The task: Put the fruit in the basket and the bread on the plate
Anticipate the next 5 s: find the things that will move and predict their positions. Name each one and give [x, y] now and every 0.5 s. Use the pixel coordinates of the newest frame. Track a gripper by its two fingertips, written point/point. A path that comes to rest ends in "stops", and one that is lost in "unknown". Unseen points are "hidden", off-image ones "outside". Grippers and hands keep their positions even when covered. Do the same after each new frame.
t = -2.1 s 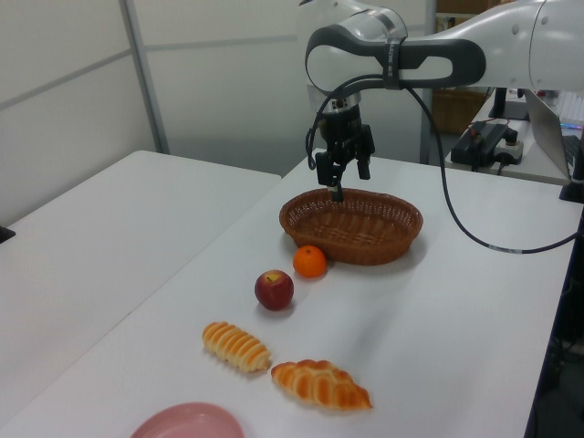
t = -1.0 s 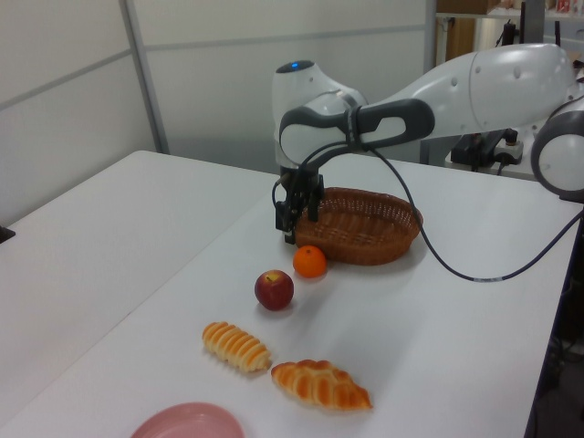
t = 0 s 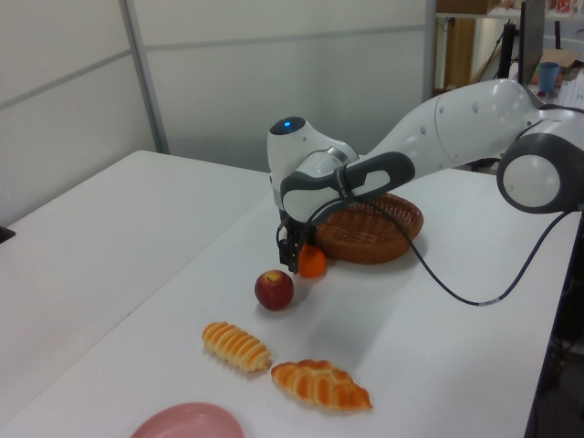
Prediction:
orange: [310, 262] [310, 262] [305, 263] [302, 241] [330, 203] [353, 223] [357, 229] [357, 229] [357, 229] hidden hidden
gripper: [312, 245]/[296, 270] [314, 245]/[299, 269] [308, 248]/[296, 269] [298, 231]/[283, 250] [341, 183]/[323, 199] [359, 214]/[343, 232] [362, 202]/[342, 224] [305, 196]/[284, 218] [255, 282]/[239, 314] [251, 335]/[244, 370] [245, 338]/[241, 352]

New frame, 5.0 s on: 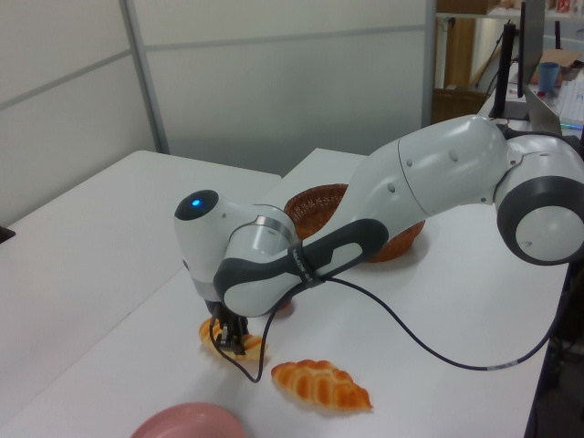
striped bread roll: [233, 341] [213, 327] [172, 408] [198, 433] stops
red apple: [274, 290] [274, 290] [274, 290] [274, 290] [274, 290] [274, 290] [274, 290] [274, 274] [275, 245] [330, 197] [354, 204]
gripper: [245, 338]/[241, 352] [225, 329]/[223, 337] [187, 407]/[184, 418] [202, 408]/outside [238, 269]/[219, 304] [297, 254]/[282, 282] [294, 265]/[279, 294] [281, 278]/[267, 307] [277, 255]/[258, 278] [349, 179]/[325, 193] [365, 197]/[343, 213]

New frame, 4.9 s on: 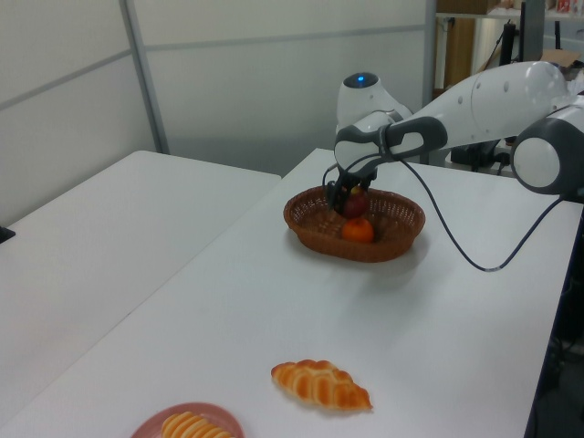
golden croissant: [321, 385] [321, 385] [321, 385] [321, 385] [321, 385] [321, 385] [321, 385] [298, 365] [218, 386] [161, 421] [151, 436]
gripper: [364, 195]/[341, 210] [365, 193]/[342, 211] [338, 200]/[313, 219] [298, 278]/[282, 309] [305, 343]/[298, 383] [310, 363]/[308, 396] [310, 374]/[309, 384] [289, 352]/[287, 362] [206, 350]/[201, 359] [157, 433]/outside outside

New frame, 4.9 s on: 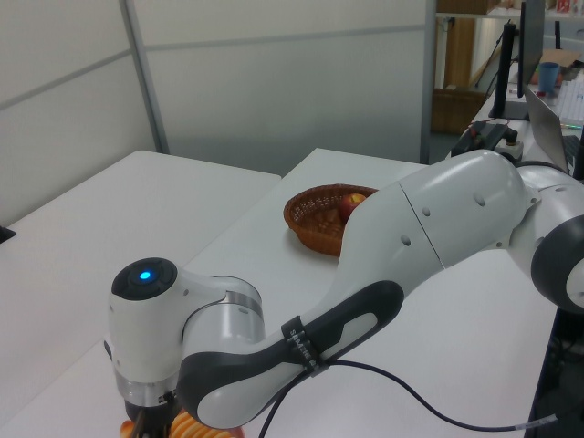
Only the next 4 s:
gripper: outside [170, 390]/[149, 425] [251, 247]/[222, 276] [343, 190]/[316, 214] [361, 187]/[336, 209] [351, 194]/[327, 216] [346, 195]/[324, 217] stops

